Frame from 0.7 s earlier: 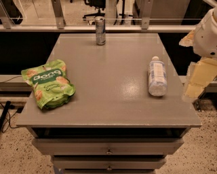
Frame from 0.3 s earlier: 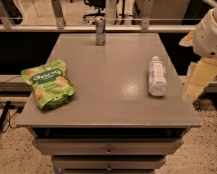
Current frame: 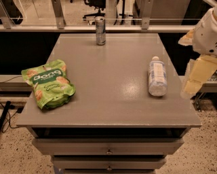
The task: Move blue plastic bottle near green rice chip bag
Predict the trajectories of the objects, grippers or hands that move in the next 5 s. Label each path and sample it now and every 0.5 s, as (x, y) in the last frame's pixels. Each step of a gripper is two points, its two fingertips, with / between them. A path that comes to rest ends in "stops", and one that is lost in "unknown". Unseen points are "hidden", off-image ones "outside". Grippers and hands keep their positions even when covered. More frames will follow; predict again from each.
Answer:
clear plastic bottle with blue label: (157, 77) (157, 77) (157, 77) (157, 77) (157, 77) (157, 77) (158, 77) (157, 74) (155, 65) (150, 65) (125, 65)
robot gripper with yellow fingers: (185, 97)/(179, 42) (174, 83)/(179, 41) (161, 76)/(178, 45) (148, 73)/(177, 53) (138, 71)/(174, 59) (135, 75)/(174, 65) (140, 77)/(169, 69) (144, 75)/(163, 68) (142, 67)/(156, 60) (137, 68)/(152, 61) (112, 68)/(126, 60)

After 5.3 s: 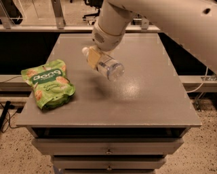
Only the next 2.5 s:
clear plastic bottle with blue label: (104, 65) (91, 67) (85, 69) (81, 73) (82, 76) (83, 79)
robot gripper with yellow fingers: (92, 68)/(106, 59) (79, 70)/(93, 61) (73, 72)/(87, 63) (68, 76)/(85, 66) (63, 78)/(91, 63) (59, 79)/(96, 60)

